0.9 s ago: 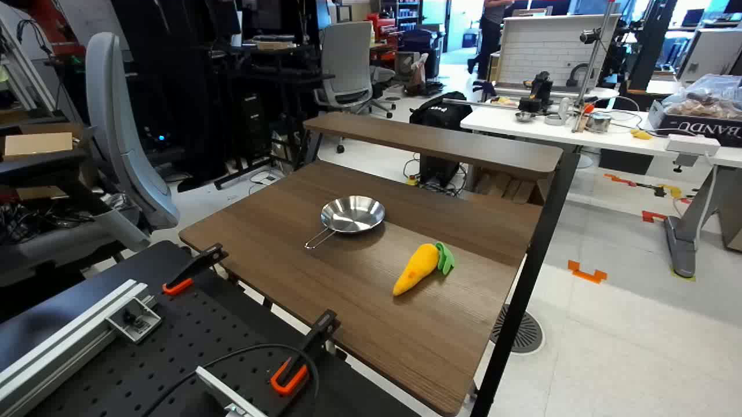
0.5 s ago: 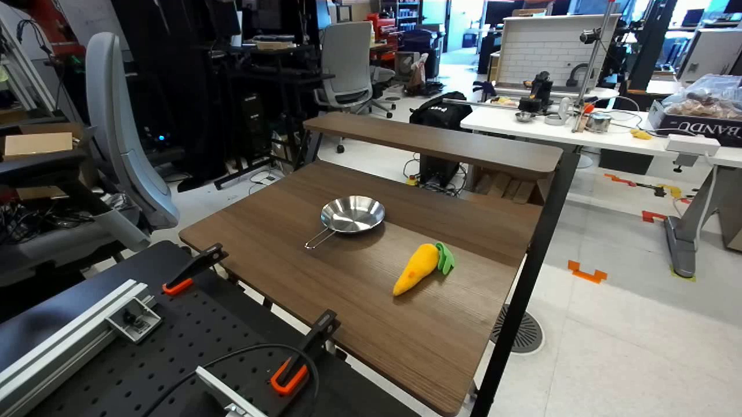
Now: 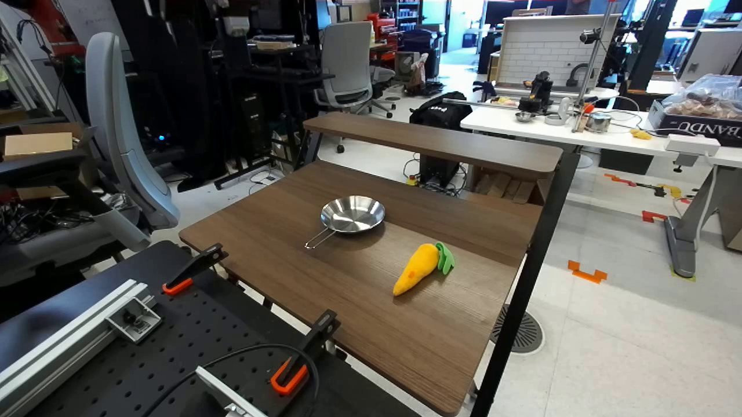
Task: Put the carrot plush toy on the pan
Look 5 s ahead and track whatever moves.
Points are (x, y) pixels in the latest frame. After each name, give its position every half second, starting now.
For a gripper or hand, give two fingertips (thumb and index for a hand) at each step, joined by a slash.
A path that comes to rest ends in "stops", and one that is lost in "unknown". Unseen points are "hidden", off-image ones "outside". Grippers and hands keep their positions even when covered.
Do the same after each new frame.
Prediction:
orange carrot plush toy: (423, 266) (423, 266) (423, 266) (423, 266) (423, 266) (423, 266) (424, 267) (426, 267) (428, 261) (427, 250) (401, 205)
gripper: (240, 65)/(197, 62) (303, 133)/(259, 120) (375, 181)/(329, 159) (435, 206)/(386, 184) (457, 238)/(410, 216) (458, 253)/(413, 234) (443, 263)/(401, 246) (434, 268)/(411, 258) (433, 262)/(428, 261) (428, 248)/(425, 247) (403, 201)/(400, 200)

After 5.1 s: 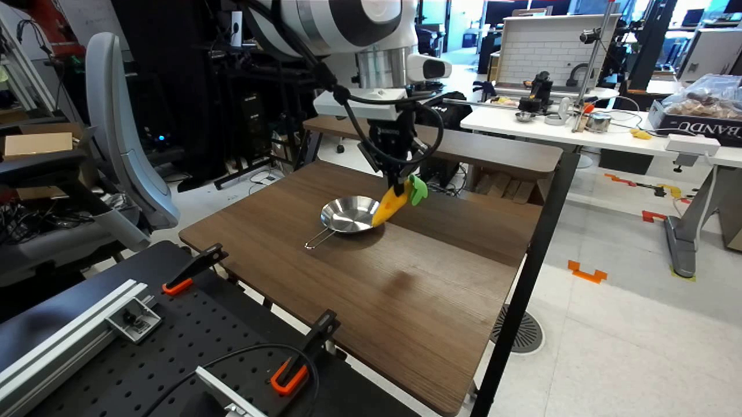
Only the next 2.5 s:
orange carrot plush toy: (398, 199) (372, 188) (352, 183) (345, 196) (348, 213) (348, 213)
white handheld controller: hidden hidden (708, 388) (710, 394) (722, 395) hidden
human hand: outside outside (683, 342)/(643, 413) (698, 333)/(669, 414) (723, 336)/(688, 411) outside
gripper: (399, 195)/(396, 195) (370, 180)/(367, 179) (352, 177)/(349, 177) (352, 187)/(334, 183) (363, 184)/(327, 176) (368, 176)/(332, 169)

